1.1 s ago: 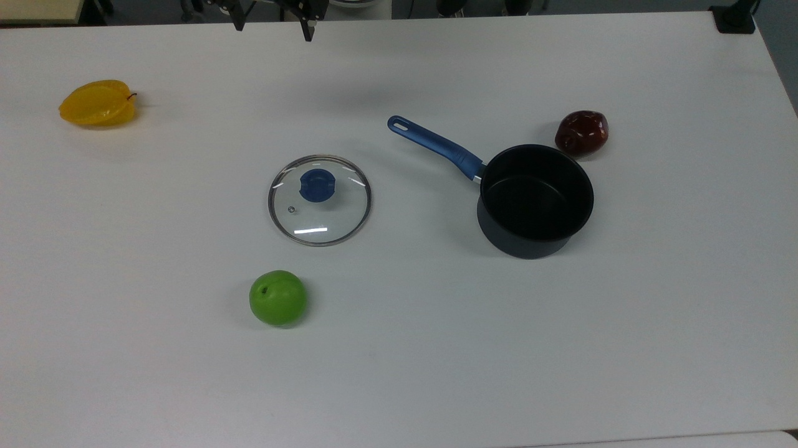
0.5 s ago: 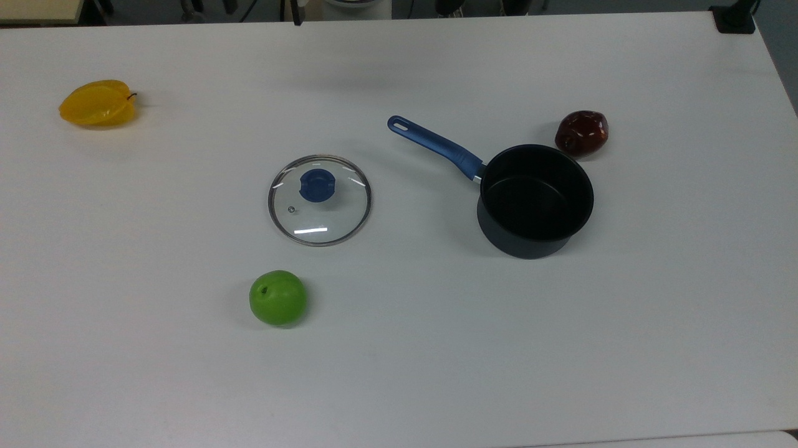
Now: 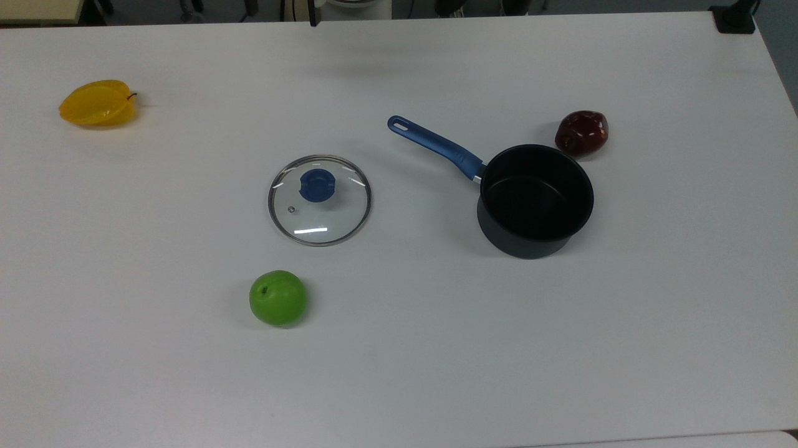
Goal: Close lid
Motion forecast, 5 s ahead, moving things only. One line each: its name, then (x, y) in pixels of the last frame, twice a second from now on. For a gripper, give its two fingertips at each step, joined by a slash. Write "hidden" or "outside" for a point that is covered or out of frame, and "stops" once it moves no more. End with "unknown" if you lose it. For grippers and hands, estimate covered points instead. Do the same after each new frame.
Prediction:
glass lid with blue knob: (319, 199) (319, 199) (319, 199) (319, 199) (319, 199) (319, 199) (319, 199) (322, 200) (324, 200) (317, 194) (314, 183)
gripper: (255, 15)/(312, 24) (259, 44)/(315, 51) (270, 112)/(325, 121) (274, 152)/(327, 159) (273, 165)/(326, 170) (279, 175)/(332, 179) (288, 187)/(338, 189) (299, 192)/(347, 194) (309, 197)/(343, 197) (298, 190)/(334, 191) (283, 169)/(322, 170)

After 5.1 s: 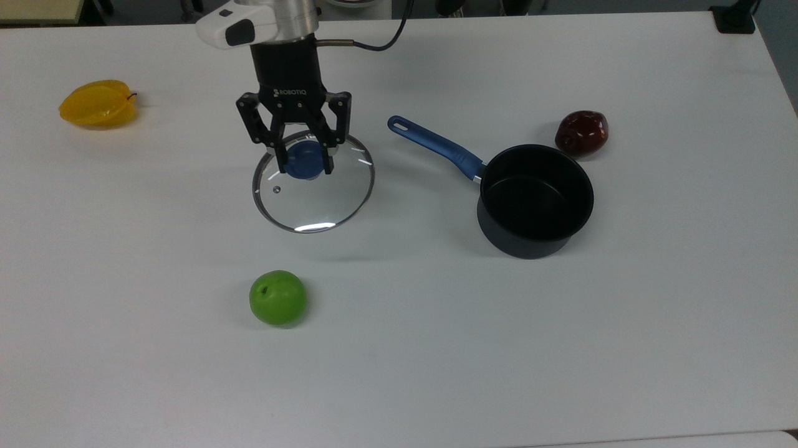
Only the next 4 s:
glass lid with blue knob: (313, 180) (416, 183) (490, 192) (521, 206) (538, 201) (540, 199) (539, 195) (539, 189) (539, 188)
gripper: (285, 170)/(325, 171) (397, 175)/(439, 171) (476, 187)/(518, 182) (504, 202)/(545, 197) (532, 195)/(571, 188) (530, 194)/(567, 188) (531, 190)/(567, 183) (527, 184)/(567, 177) (512, 172)/(572, 165)

